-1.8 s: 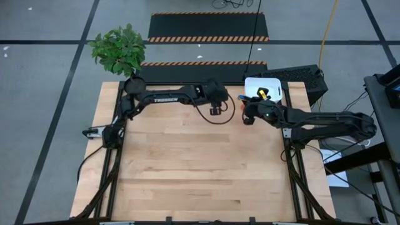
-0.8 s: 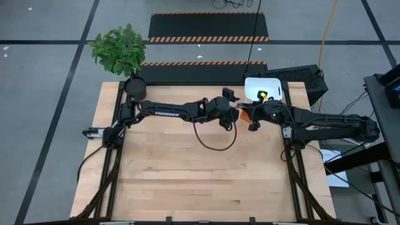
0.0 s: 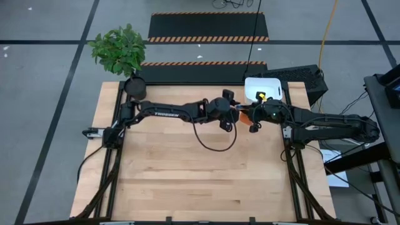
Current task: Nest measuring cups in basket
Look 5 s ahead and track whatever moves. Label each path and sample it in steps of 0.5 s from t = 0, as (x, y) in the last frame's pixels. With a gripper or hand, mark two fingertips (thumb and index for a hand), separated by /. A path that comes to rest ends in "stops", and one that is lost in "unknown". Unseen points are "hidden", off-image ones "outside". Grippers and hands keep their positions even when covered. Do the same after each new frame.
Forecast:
stack of colorful measuring cups: (248, 115) (248, 115) (248, 115) (247, 113) (248, 106) (255, 96) (260, 85) (266, 77) (263, 78) (257, 84) (256, 91)
human hand: outside outside outside outside outside outside (225, 213)/(234, 212) (230, 204)/(240, 203) (231, 195)/(242, 193) (229, 192)/(240, 190) (229, 195)/(240, 193)
robot's left gripper: (240, 102)/(239, 109) (240, 104)/(239, 109) (239, 105)/(239, 108) (240, 104)/(239, 108) (242, 97)/(241, 100) (246, 86)/(246, 89) (247, 80)/(247, 83) (256, 67)/(256, 70) (255, 73)/(255, 76) (253, 78)/(252, 80) (251, 85)/(250, 86)
robot's right gripper: (240, 110)/(241, 107) (240, 109)/(241, 107) (240, 109)/(241, 107) (241, 109)/(242, 104) (249, 98)/(256, 89) (258, 93)/(266, 85) (257, 96)/(265, 87) (258, 98)/(266, 89) (264, 94)/(273, 86) stops

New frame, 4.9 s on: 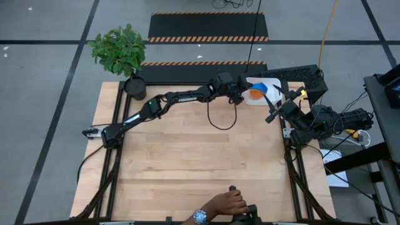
stack of colorful measuring cups: (257, 91) (253, 93) (252, 94) (257, 95) (259, 95) (254, 97) (245, 102) (236, 106) (238, 103) (241, 100) (243, 98)
white plastic basket: (262, 91) (261, 92) (259, 94) (258, 97) (256, 99) (256, 99) (254, 100) (242, 104) stops
human hand: (230, 194)/(241, 192) (225, 201)/(236, 199) (225, 206)/(236, 203) (230, 207)/(241, 204) (233, 209)/(243, 206) (227, 211)/(238, 209) (219, 222)/(229, 219) outside outside outside outside
robot's left gripper: (253, 85)/(252, 86) (250, 87)/(248, 89) (246, 89)/(244, 92) (252, 91)/(250, 93) (256, 90)/(254, 91) (251, 93)/(249, 95) (243, 98)/(241, 100) (235, 100)/(233, 103) (248, 92)/(246, 94) (240, 95)/(238, 97) (240, 95)/(236, 101)

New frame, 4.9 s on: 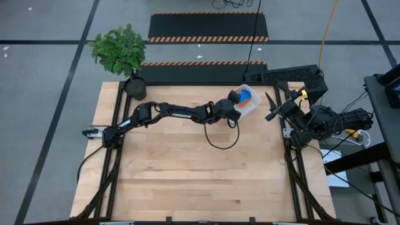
robot's left gripper: (240, 95)/(236, 100) (239, 98)/(235, 104) (240, 98)/(237, 107) (240, 101)/(238, 110) (229, 89)/(230, 99) (208, 90)/(212, 99) (205, 106)/(210, 114) (195, 113)/(201, 121) (198, 112)/(203, 120) (201, 110)/(206, 119) (201, 109)/(206, 117)
robot's right gripper: (266, 93)/(275, 85) (266, 93)/(275, 85) (266, 93)/(275, 85) (266, 93)/(275, 85) (261, 95)/(270, 88) (243, 105)/(252, 98) (247, 114)/(255, 106) (246, 112)/(257, 106) (246, 112)/(256, 107) (245, 112)/(253, 108) (247, 109)/(249, 107)

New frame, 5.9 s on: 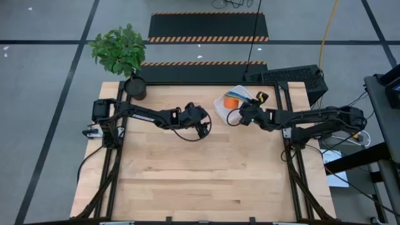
stack of colorful measuring cups: (233, 100) (234, 102) (234, 103) (234, 105) (230, 107) (232, 108) (232, 107) (234, 106) stops
robot's right gripper: (245, 101)/(246, 99) (244, 100)/(245, 98) (246, 104)/(247, 102) (244, 105)/(245, 103) (240, 107)/(241, 105) (241, 109)/(242, 103) (243, 104)/(247, 96) (248, 101)/(252, 93) (249, 102)/(255, 93) (250, 106)/(256, 96) (246, 113)/(252, 103)

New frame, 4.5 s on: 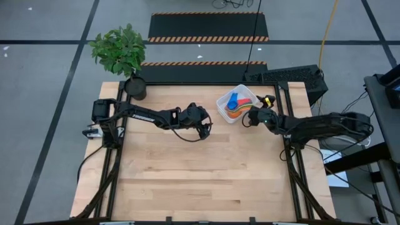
stack of colorful measuring cups: (238, 106) (237, 107) (239, 106) (241, 104) (241, 104) (241, 104) (241, 104) (241, 104) (241, 104) (245, 100) (248, 98)
white plastic basket: (238, 103) (238, 103) (238, 103) (238, 103) (238, 103) (238, 103) (238, 103) (238, 103) (239, 102) (243, 99) (246, 96)
robot's left gripper: (209, 115)/(213, 123) (209, 116)/(213, 124) (209, 116)/(213, 124) (209, 116)/(213, 124) (209, 116)/(213, 124) (210, 117)/(213, 125) (219, 124)/(222, 133) (229, 128)/(233, 137) (222, 114)/(226, 121) (227, 99)/(231, 107) (226, 100)/(230, 108)
robot's right gripper: (250, 106)/(256, 96) (245, 113)/(251, 103) (249, 109)/(254, 101) (252, 104)/(259, 96) (255, 98)/(263, 92) (244, 99)/(252, 92) (248, 97)/(256, 90) (258, 94)/(268, 88) (265, 93)/(276, 87) stops

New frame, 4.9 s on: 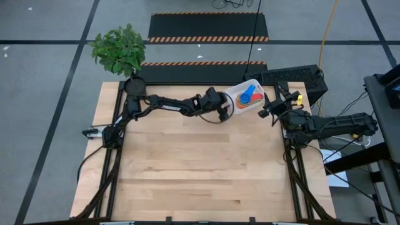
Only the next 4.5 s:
stack of colorful measuring cups: (248, 98) (248, 98) (249, 98) (252, 95) (259, 94) stops
white plastic basket: (246, 96) (246, 96) (247, 96) (252, 93) (259, 92) stops
robot's left gripper: (227, 97)/(231, 104) (227, 111)/(229, 116) (230, 109)/(230, 109) (235, 104)/(235, 104) (242, 100)/(242, 100) (240, 106)/(240, 106) (225, 114)/(225, 114) (197, 120)/(197, 120) (178, 137)/(178, 137) (173, 141)/(174, 141)
robot's right gripper: (265, 93)/(276, 87) (267, 92)/(278, 87) (266, 93)/(277, 87) (266, 93)/(277, 87) (266, 93)/(277, 87) (263, 97)/(274, 90) (246, 126)/(250, 117) (246, 139)/(246, 139) (246, 150)/(246, 150) (249, 155)/(249, 155)

